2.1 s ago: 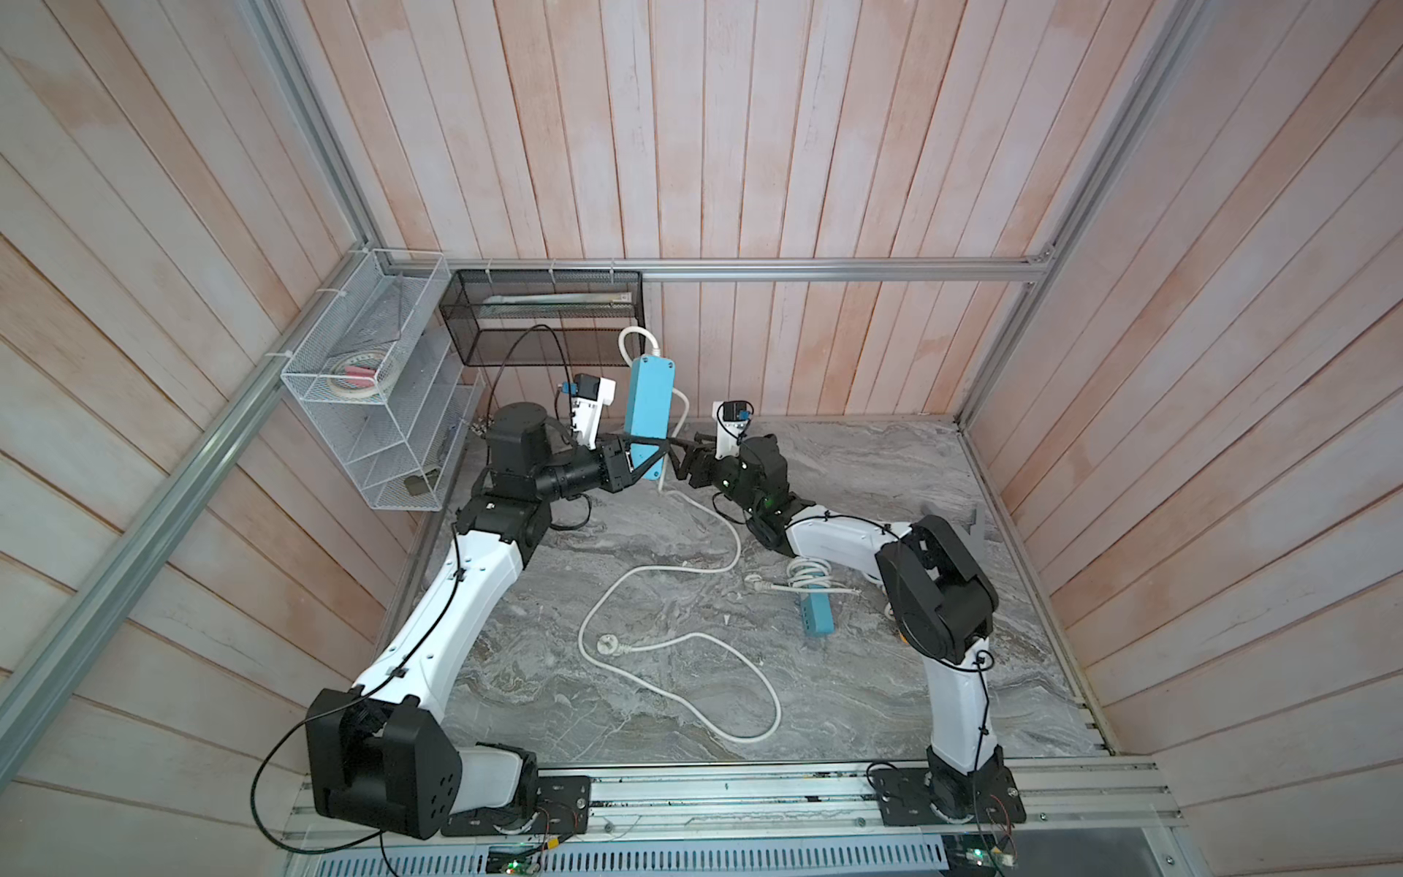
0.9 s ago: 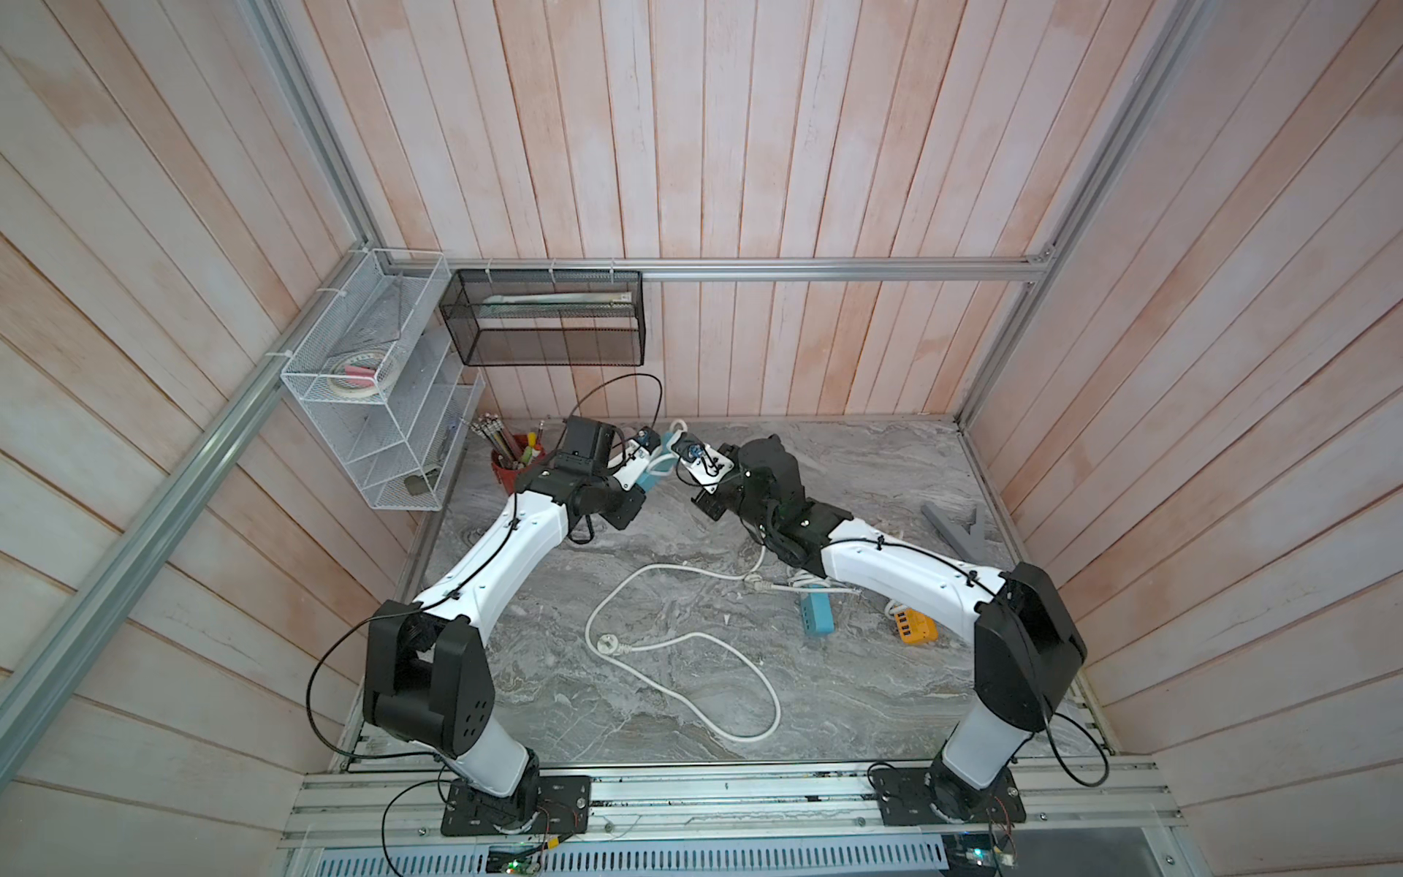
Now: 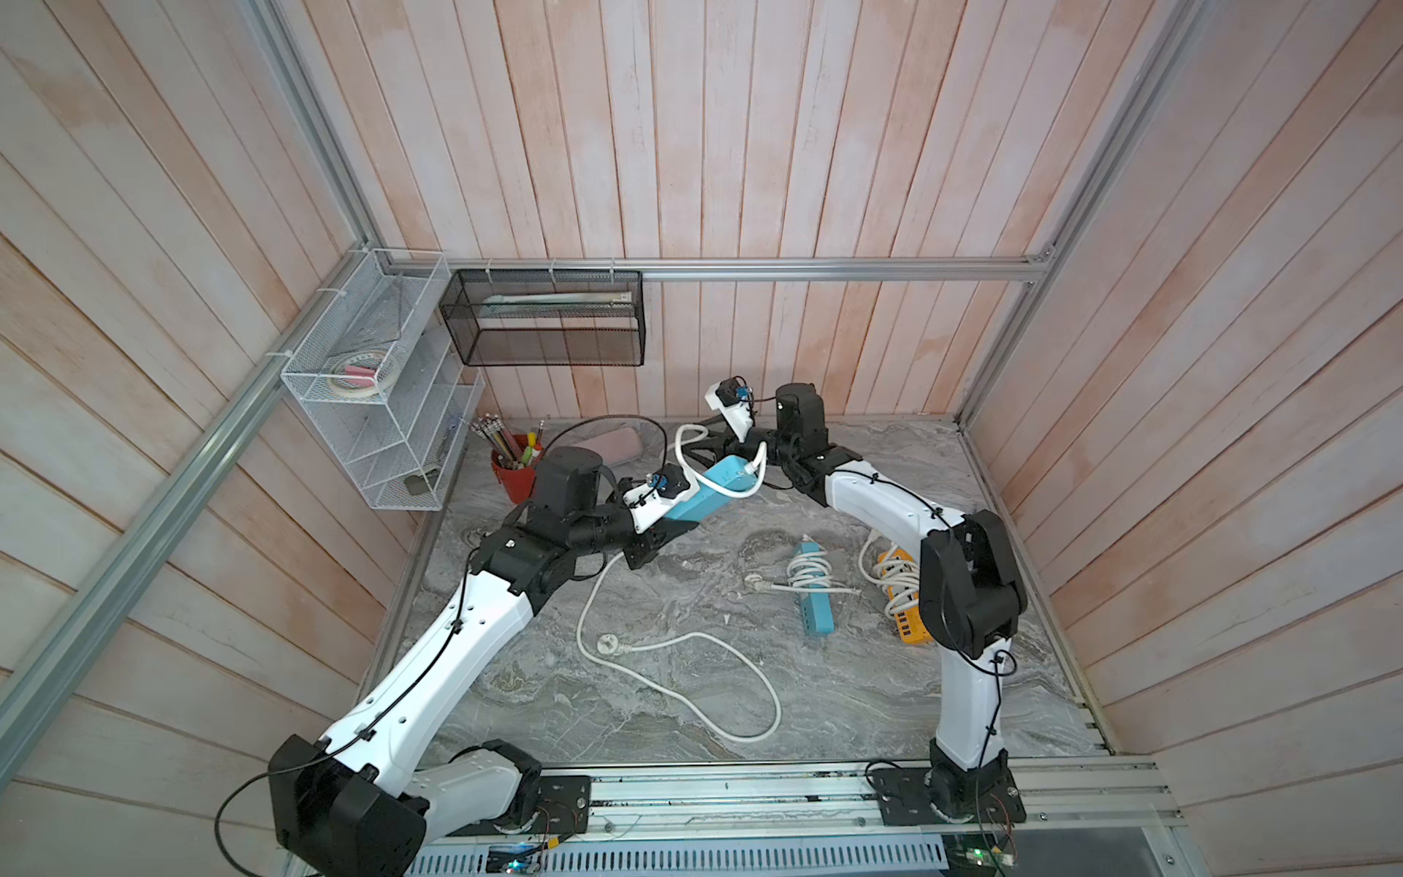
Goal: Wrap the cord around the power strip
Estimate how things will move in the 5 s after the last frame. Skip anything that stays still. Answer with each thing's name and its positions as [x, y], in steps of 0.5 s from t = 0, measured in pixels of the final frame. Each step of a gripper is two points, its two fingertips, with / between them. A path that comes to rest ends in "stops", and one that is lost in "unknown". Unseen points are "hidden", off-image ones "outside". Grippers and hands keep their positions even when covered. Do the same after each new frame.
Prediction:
blue power strip: [699, 496] [695, 449] [677, 438] [642, 425] [612, 430] [673, 478] [686, 476] [698, 475] [701, 463] [692, 446] [666, 431]
robot's left gripper: [688, 505]/[695, 523] [681, 475]/[691, 490] [683, 469]/[694, 482] [636, 456]/[649, 463] [601, 463]/[616, 468] [662, 504]/[674, 515] [713, 555]/[718, 571] [716, 527]/[720, 543] [694, 478]/[701, 492] [687, 475]/[696, 487] [679, 458]/[689, 467]
robot's right gripper: [682, 448]/[693, 429] [674, 478]/[693, 463] [643, 452]/[666, 433] [680, 439]/[682, 438] [676, 427]/[678, 425] [672, 393]/[673, 391] [670, 430]/[673, 415] [692, 450]/[699, 437] [732, 452]/[752, 441] [672, 459]/[699, 445] [669, 423]/[697, 426]

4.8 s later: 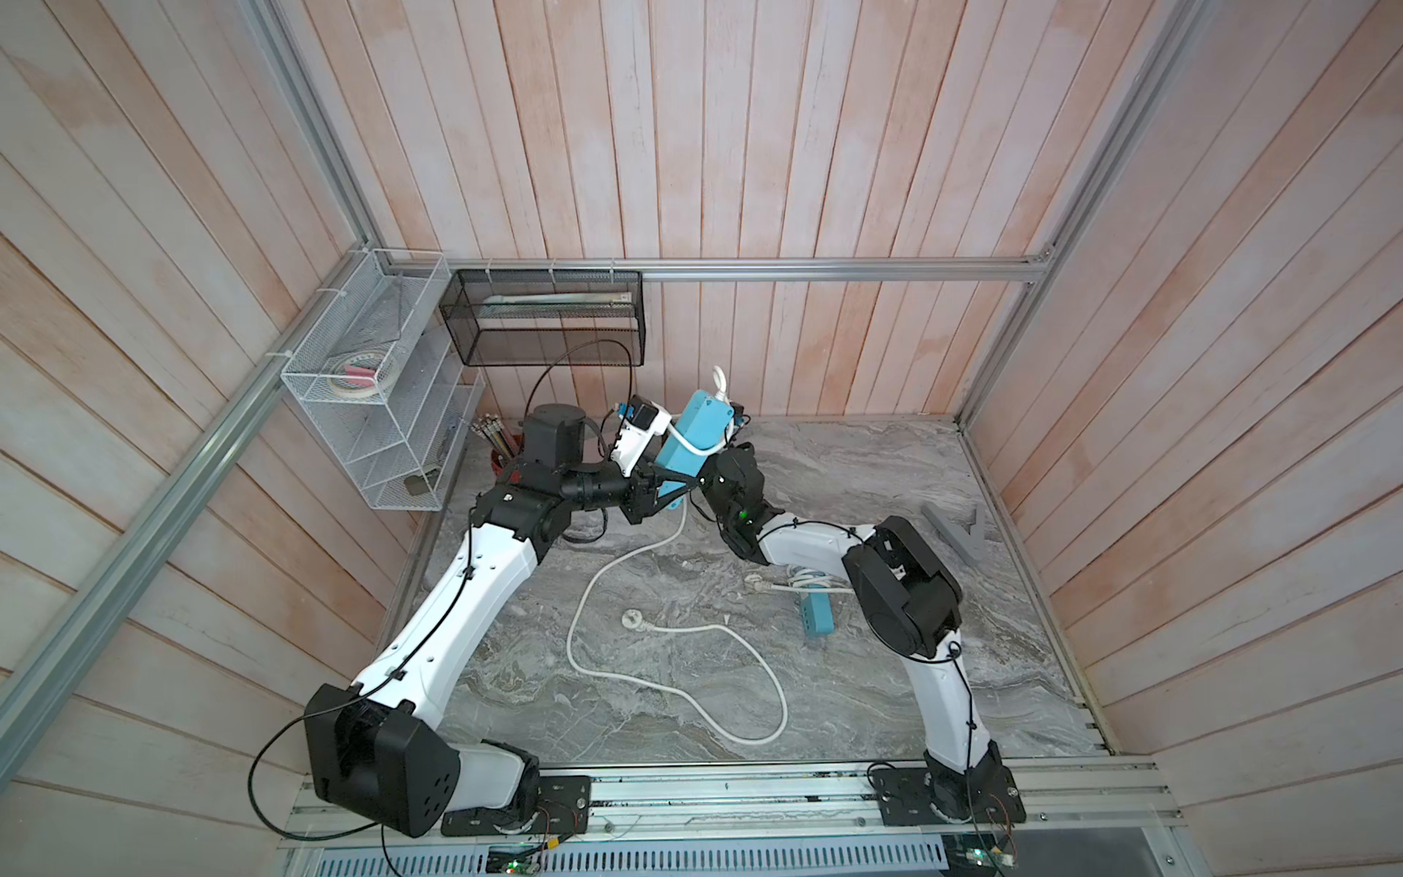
blue power strip: [688, 443] [632, 413] [618, 416] [662, 467] [692, 491] [706, 480] [697, 453] [666, 417] [649, 408] [602, 398] [647, 460]
white power cord: [675, 588] [678, 585] [687, 585] [701, 584] [704, 577] [700, 573] [692, 565] [683, 555] [680, 551] [680, 558] [716, 561]
robot's left gripper: [685, 471]/[694, 481] [655, 438]/[666, 445] [596, 436]/[611, 440] [658, 501]/[668, 514] [697, 528]/[705, 543] [712, 515]/[718, 533] [702, 471]/[711, 486] [668, 440]/[681, 452] [659, 436]/[672, 446] [591, 416]/[607, 420] [631, 484]/[643, 494]
robot's right gripper: [663, 419]/[693, 420] [689, 437]/[691, 437] [711, 446]/[712, 446] [701, 404]/[702, 402] [678, 428]/[680, 418] [682, 447]/[690, 433] [660, 430]/[677, 427] [659, 451]/[674, 451] [659, 465]/[665, 465] [650, 497]/[651, 497] [663, 467]/[664, 465]

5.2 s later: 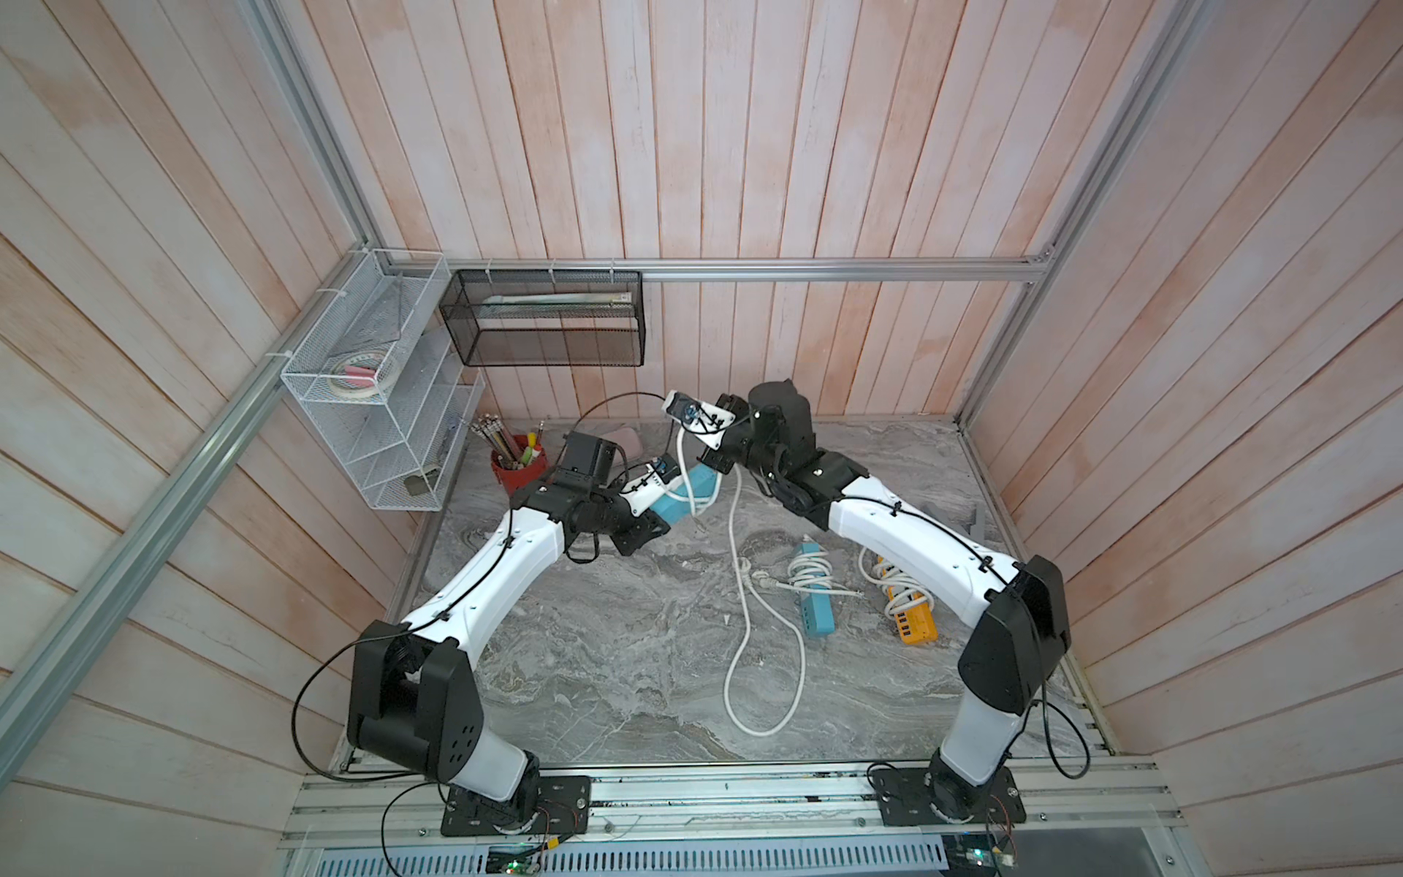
blue power strip: [680, 496] [692, 501] [679, 458] [665, 441] [607, 406] [594, 420] [661, 483] [689, 497] [675, 467] [609, 423] [581, 431]
white power cord: [737, 561] [737, 554] [731, 537] [723, 528] [704, 523] [705, 538] [706, 529] [707, 519] [699, 506] [667, 499] [661, 510]
robot's left gripper: [659, 517]/[668, 530] [691, 529]/[695, 547] [676, 472]/[684, 487] [667, 462]/[676, 475] [612, 425]/[625, 432] [563, 442]/[578, 446] [634, 509]/[645, 520] [675, 527]/[683, 543] [668, 495]/[679, 509] [597, 446]/[612, 453] [565, 464]/[581, 469]
robot's right gripper: [684, 415]/[685, 413] [672, 419]/[677, 405] [668, 458]/[691, 438] [677, 482]/[702, 466] [679, 495]/[681, 493] [689, 467]/[691, 465] [673, 391]/[675, 389] [657, 436]/[660, 428] [661, 476]/[678, 466] [670, 497]/[671, 496] [649, 488]/[650, 486]

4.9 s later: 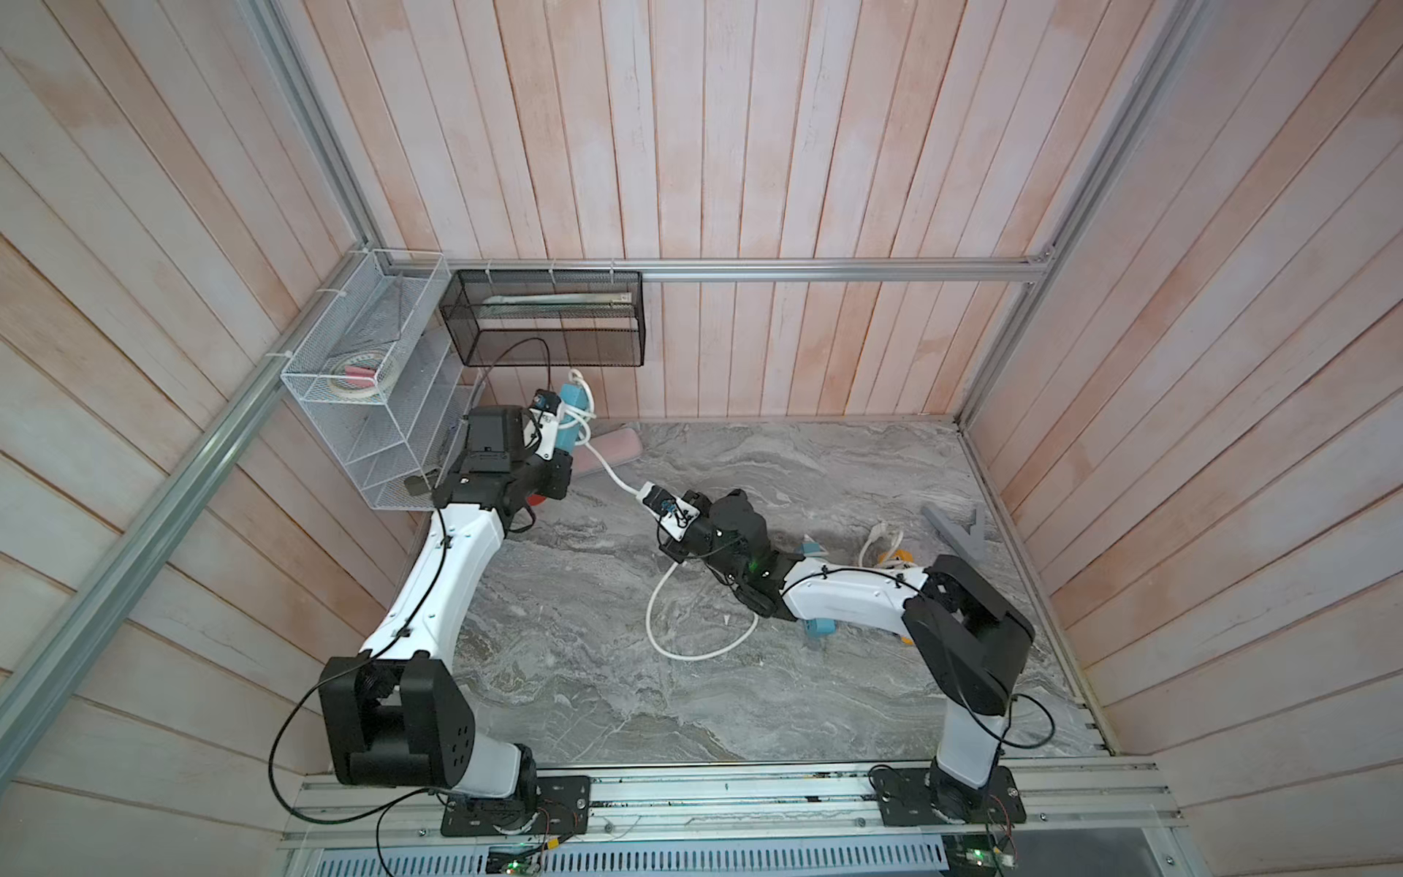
blue power strip: [566, 421] [644, 470] [688, 494] [681, 469] [674, 444] [630, 416] [563, 400] [640, 464] [680, 485] [680, 467] [671, 449]
white power cord: [653, 511] [692, 507] [710, 498] [709, 477] [705, 457] [671, 429] [622, 425] [667, 455] [691, 464] [691, 456] [688, 447]
robot's left gripper: [552, 456]/[569, 460] [660, 523]/[670, 536] [668, 515]/[677, 529] [673, 495]/[682, 510] [667, 470]/[678, 484] [630, 445]/[644, 455] [551, 428]/[568, 430] [602, 474]/[614, 484] [668, 514]/[674, 529] [669, 489]/[678, 505] [661, 473]/[672, 486]
robot's right gripper: [646, 500]/[647, 498] [672, 409]/[673, 407] [650, 427]/[650, 424] [676, 459]/[696, 442] [681, 474]/[706, 463] [696, 496]/[706, 491] [685, 489]/[686, 488] [661, 436]/[661, 435] [660, 412]/[660, 411] [643, 426]/[652, 412] [665, 475]/[684, 467]

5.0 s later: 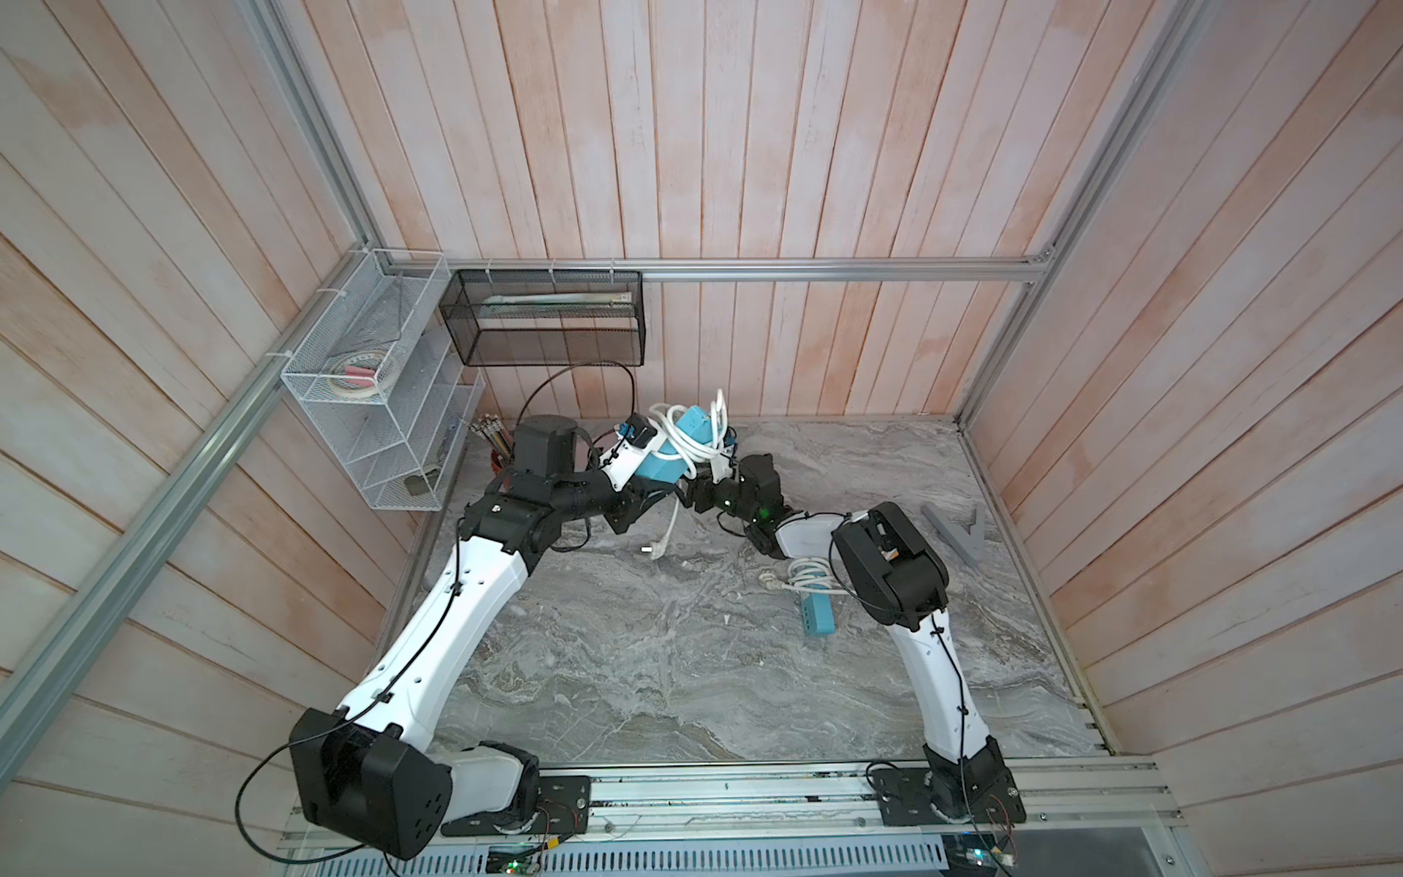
blue power strip: [671, 449] [619, 394] [585, 395] [546, 401] [552, 417] [677, 482] [710, 503] [707, 487] [666, 442] hidden hidden
white power cord: [688, 447] [641, 408] [607, 419] [579, 414] [588, 425] [694, 469] [727, 487] [730, 473] [686, 445] [685, 478] [697, 526]
robot's left gripper: [661, 473]/[672, 486] [615, 426]/[629, 433] [564, 424]/[580, 430] [544, 434]/[559, 435] [546, 453]/[562, 455] [655, 500]/[664, 512] [701, 522]/[706, 538] [697, 511]/[704, 526] [657, 464]/[670, 475] [630, 493]/[644, 501] [653, 530]/[667, 536]
robot's right gripper: [665, 475]/[684, 467] [665, 480]/[667, 480] [654, 522]/[656, 520] [686, 501]/[688, 499] [705, 477]/[707, 475] [699, 403]/[701, 400] [682, 427]/[682, 424] [688, 466]/[693, 456] [682, 477]/[683, 476] [672, 514]/[674, 512] [696, 531]/[698, 531]

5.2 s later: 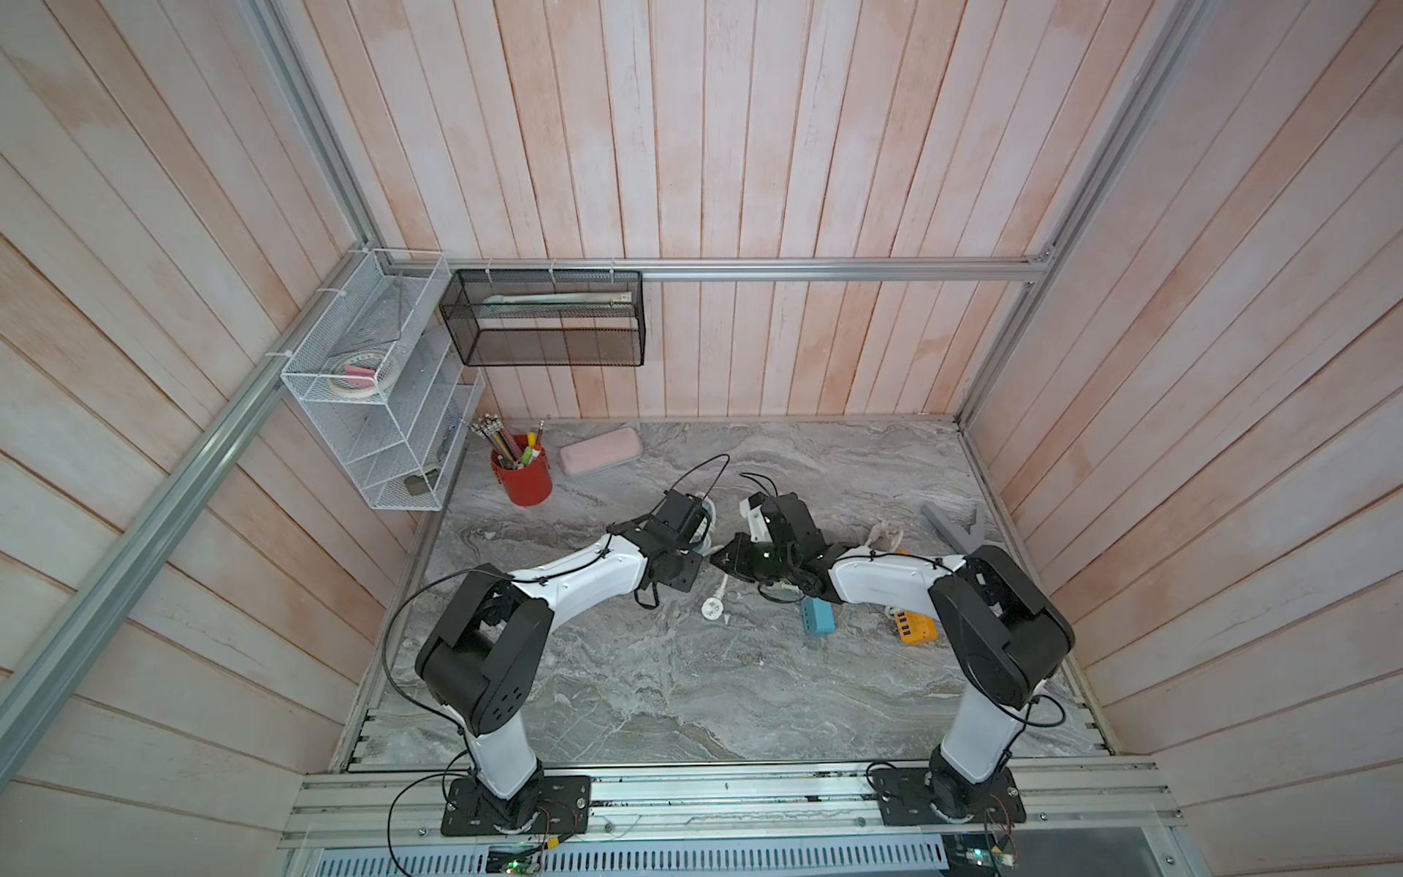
white power cord: [701, 546] [704, 562] [706, 572] [701, 571] [691, 570] [681, 571] [671, 574] [675, 581] [673, 579] [664, 581] [662, 583]
robot's left gripper: [668, 564]/[682, 570] [659, 600]/[674, 605] [659, 600]/[674, 606] [656, 600]/[680, 610] [642, 578]/[668, 582] [632, 573]/[653, 573] [619, 583]/[640, 581] [615, 622]/[637, 608] [634, 632]/[660, 618] [636, 640]/[669, 626] [640, 631]/[670, 624]
robot's right gripper: [713, 558]/[715, 558] [714, 524]/[733, 536] [692, 522]/[711, 537] [688, 535]/[703, 548] [690, 534]/[712, 549] [659, 514]/[694, 529] [638, 540]/[675, 547] [654, 548]/[665, 553] [651, 539]/[672, 551] [693, 529]/[718, 528] [726, 605]/[747, 592]

